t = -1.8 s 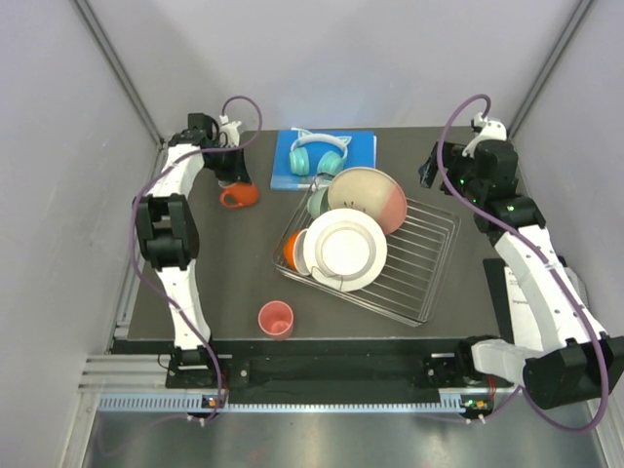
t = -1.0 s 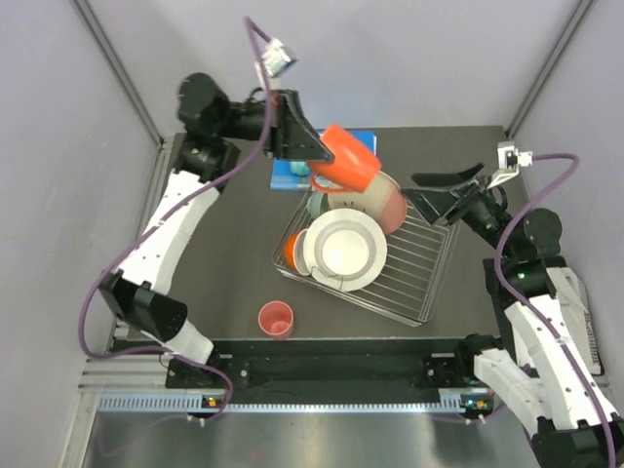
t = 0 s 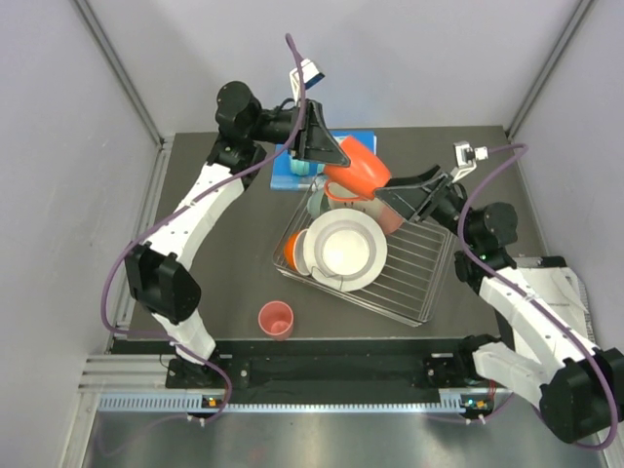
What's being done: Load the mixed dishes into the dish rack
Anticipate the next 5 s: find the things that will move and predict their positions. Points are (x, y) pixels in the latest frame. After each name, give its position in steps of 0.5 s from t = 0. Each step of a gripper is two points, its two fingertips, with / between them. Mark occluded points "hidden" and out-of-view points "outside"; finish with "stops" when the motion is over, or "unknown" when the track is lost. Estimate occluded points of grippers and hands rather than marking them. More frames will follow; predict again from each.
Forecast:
orange mug: (356, 169) (358, 172) (358, 176) (408, 190) (428, 234) (423, 240) (419, 246) stops
robot's left gripper: (350, 161)/(350, 161) (356, 164)/(356, 164) (351, 161)/(348, 161) (291, 152)/(288, 150) (279, 173)/(273, 169) (249, 184)/(241, 162) (254, 185)/(246, 163) (258, 193)/(251, 173) (257, 107)/(251, 105) (325, 93)/(314, 117) (316, 57)/(343, 87)
robot's right gripper: (375, 188)/(378, 180) (363, 171)/(364, 166) (358, 171)/(363, 170) (403, 181)/(428, 187) (418, 219)/(447, 225) (410, 232)/(437, 236) (409, 235)/(434, 242) (408, 236)/(433, 243) (413, 221)/(448, 229) (407, 184)/(439, 191) (404, 170)/(436, 176)

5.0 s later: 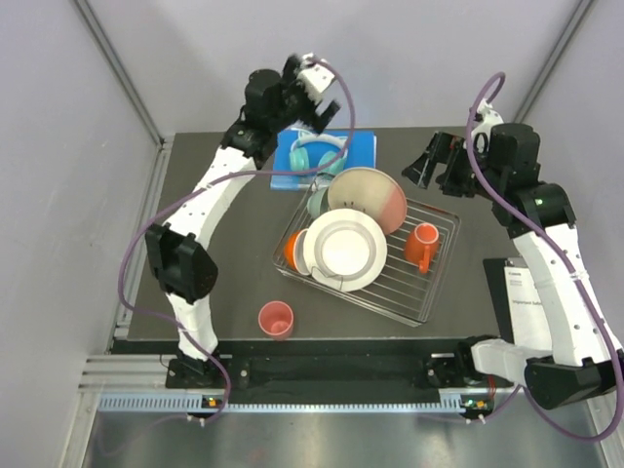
pink cup: (276, 320) (276, 320) (276, 320) (276, 320) (276, 320) (276, 320) (276, 320) (276, 320) (274, 320) (268, 316) (302, 236)
robot's left gripper: (308, 76)/(334, 104) (217, 184)/(249, 217) (216, 270)/(241, 299) (226, 270)/(243, 303) (222, 254)/(245, 279) (221, 263)/(243, 290) (230, 282)/(247, 309) (248, 297)/(261, 325) (260, 298)/(269, 318) (264, 304)/(264, 304) (287, 200)/(287, 200)
robot's right gripper: (404, 172)/(436, 178) (405, 190)/(437, 194) (409, 193)/(441, 197) (408, 198)/(441, 202) (409, 200)/(442, 204) (409, 202)/(442, 206) (408, 204)/(441, 208) (409, 209)/(442, 214) (410, 209)/(444, 214) (411, 210)/(444, 215) (403, 201)/(431, 199)

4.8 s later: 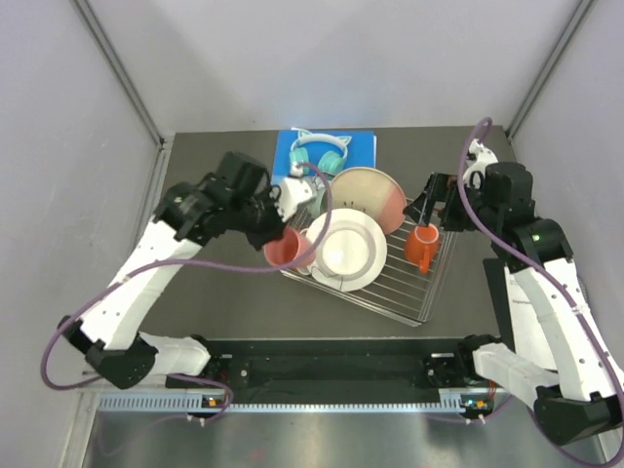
pink cup: (289, 250) (332, 206) (365, 175) (367, 181) (367, 182) (368, 186) (403, 246) (405, 274) (406, 285) stops
robot's left gripper: (282, 236)/(282, 237) (336, 159)/(336, 159) (350, 172)/(350, 172) (352, 178)/(352, 178) (351, 179)/(351, 180) (301, 174)/(322, 189) (251, 187)/(278, 203) (252, 194)/(279, 209) (249, 195)/(277, 210) stops
robot's right gripper: (406, 209)/(438, 212) (388, 198)/(399, 191) (394, 190)/(386, 182) (387, 182)/(376, 179) (369, 181)/(365, 180) (370, 183)/(378, 181) (405, 248)/(426, 249) (400, 271)/(423, 266) (400, 280)/(423, 275) (395, 283)/(423, 277) (393, 275)/(429, 269)

